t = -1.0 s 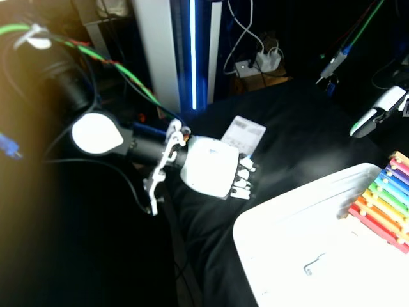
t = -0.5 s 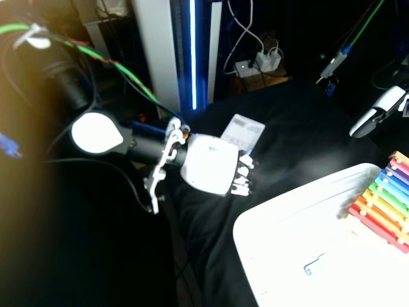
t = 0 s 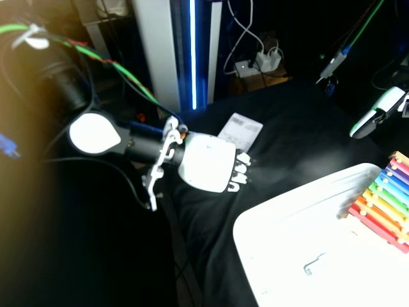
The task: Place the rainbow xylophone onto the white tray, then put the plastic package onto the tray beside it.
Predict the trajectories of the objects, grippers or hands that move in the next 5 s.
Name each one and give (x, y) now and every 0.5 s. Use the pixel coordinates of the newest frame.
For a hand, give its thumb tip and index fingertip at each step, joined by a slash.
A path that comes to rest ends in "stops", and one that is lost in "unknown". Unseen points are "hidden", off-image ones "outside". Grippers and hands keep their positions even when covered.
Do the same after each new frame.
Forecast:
white plastic package: (228, 152) (223, 151) (230, 159) (259, 182) (291, 212) (310, 236) (313, 249) (303, 252) (298, 250) stops
left robot hand: (219, 148)/(241, 163) (215, 147)/(236, 160) (223, 153)/(244, 167) (255, 172)/(278, 187) (293, 200)/(317, 220) (318, 226)/(340, 249) (321, 239)/(341, 263) (305, 243)/(322, 270) (297, 240)/(320, 274) (295, 230)/(349, 288) (293, 206)/(380, 283)
right robot hand: (352, 135)/(408, 151) (349, 135)/(408, 152) (345, 136)/(408, 153) (344, 136)/(408, 153) (342, 136)/(408, 153) (341, 135)/(408, 153) (340, 134)/(408, 152) (338, 132)/(408, 151) (339, 134)/(408, 152) (339, 133)/(408, 151) (343, 130)/(408, 148)

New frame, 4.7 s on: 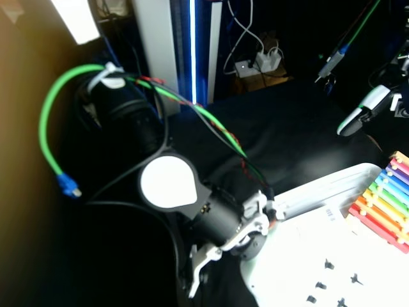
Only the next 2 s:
left robot hand: (296, 226)/(364, 292) (292, 192)/(391, 278) (285, 156)/(407, 238) (277, 122)/(408, 166) (275, 106)/(408, 129)
right robot hand: (339, 133)/(408, 151) (346, 129)/(408, 147) (354, 116)/(408, 135) (364, 89)/(408, 110) (369, 72)/(408, 93)

